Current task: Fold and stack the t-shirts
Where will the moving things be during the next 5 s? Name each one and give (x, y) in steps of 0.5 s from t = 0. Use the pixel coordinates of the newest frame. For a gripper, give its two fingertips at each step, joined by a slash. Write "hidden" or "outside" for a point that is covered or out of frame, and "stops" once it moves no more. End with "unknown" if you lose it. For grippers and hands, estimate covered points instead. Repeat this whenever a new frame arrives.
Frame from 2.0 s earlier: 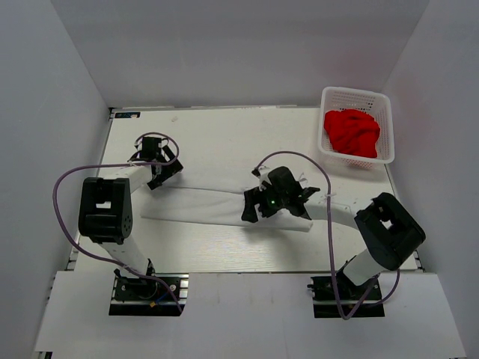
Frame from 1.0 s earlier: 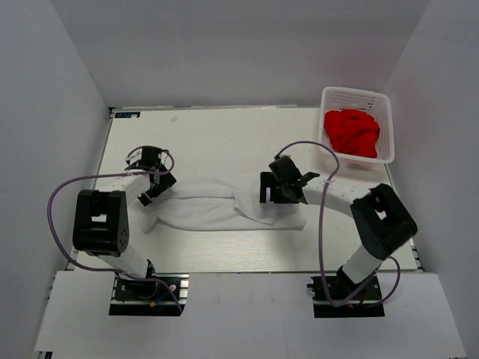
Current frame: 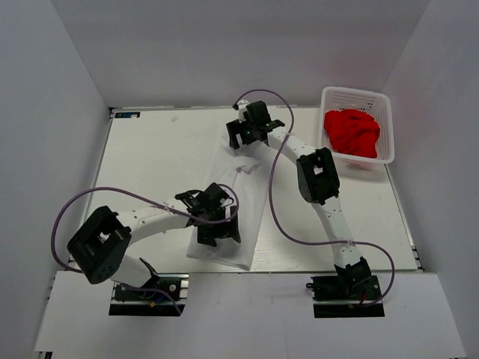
white t-shirt: (237, 200) (234, 199) (234, 199) (238, 180) (238, 179) (238, 179) (238, 179) (237, 176) (237, 161) (238, 155) (239, 152)
robot's left gripper: (216, 244)/(239, 241) (202, 214)/(227, 210) (176, 215)/(199, 206) (188, 233)/(210, 227) (191, 237)/(213, 232) (200, 238)/(210, 235) (203, 238)/(208, 237) (211, 230)/(211, 230) (216, 182)/(216, 182) (218, 152)/(218, 152) (216, 143)/(224, 142)
robot's right gripper: (231, 144)/(247, 137) (234, 135)/(253, 130) (234, 172)/(253, 169) (231, 147)/(250, 146) (241, 161)/(261, 157) (253, 234)/(272, 233) (257, 243)/(262, 243) (254, 229)/(254, 229) (255, 180)/(255, 180) (261, 159)/(261, 159) (257, 151)/(265, 151)

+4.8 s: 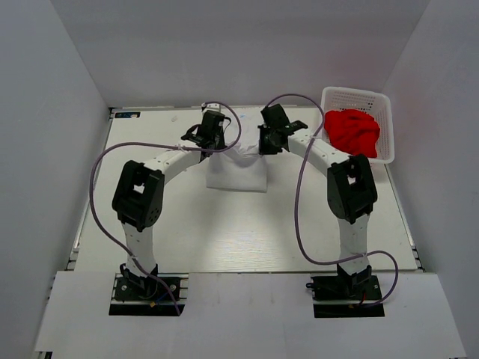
white t-shirt: (239, 153) (239, 152) (240, 152) (240, 151) (240, 166) (239, 181) (238, 181) (238, 178) (239, 170) (243, 160) (243, 163)
robot's left gripper: (219, 143)/(219, 143) (202, 132)/(223, 130) (194, 180)/(216, 178) (209, 182)/(214, 182) (212, 198)/(212, 198) (217, 205)/(217, 205) (214, 184)/(214, 184) (210, 168)/(210, 168) (214, 148)/(214, 148) (218, 132)/(237, 127) (226, 151)/(245, 148)
robot's right gripper: (262, 153)/(262, 153) (250, 148)/(270, 148) (254, 188)/(273, 189) (254, 187)/(263, 188) (263, 194)/(263, 194) (266, 199)/(266, 199) (264, 182)/(264, 182) (261, 170)/(261, 170) (263, 159)/(263, 159) (266, 133)/(280, 139) (248, 161)/(262, 163)

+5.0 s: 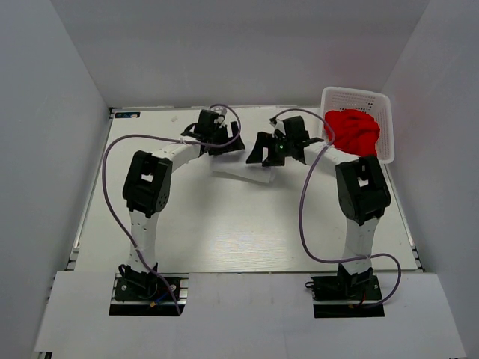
white t-shirt: (243, 162) (241, 199) (240, 206) (240, 205) (240, 199) (239, 198) (239, 198) (237, 195) (232, 188) (181, 159) (155, 141)
robot's left gripper: (226, 152)/(245, 148) (218, 199)/(237, 197) (217, 190)/(237, 189) (215, 189)/(235, 187) (210, 167)/(232, 166) (216, 208)/(234, 205) (202, 187)/(223, 183) (194, 200)/(214, 195) (206, 181)/(206, 181) (153, 151)/(153, 151) (123, 127)/(123, 127)
robot's right gripper: (248, 161)/(262, 163) (250, 201)/(265, 200) (233, 213)/(241, 203) (231, 234)/(236, 228) (231, 212)/(237, 199) (235, 209)/(241, 209) (239, 182)/(252, 176) (293, 164)/(317, 170) (306, 165)/(329, 175) (299, 165)/(322, 173) (296, 152)/(319, 160)

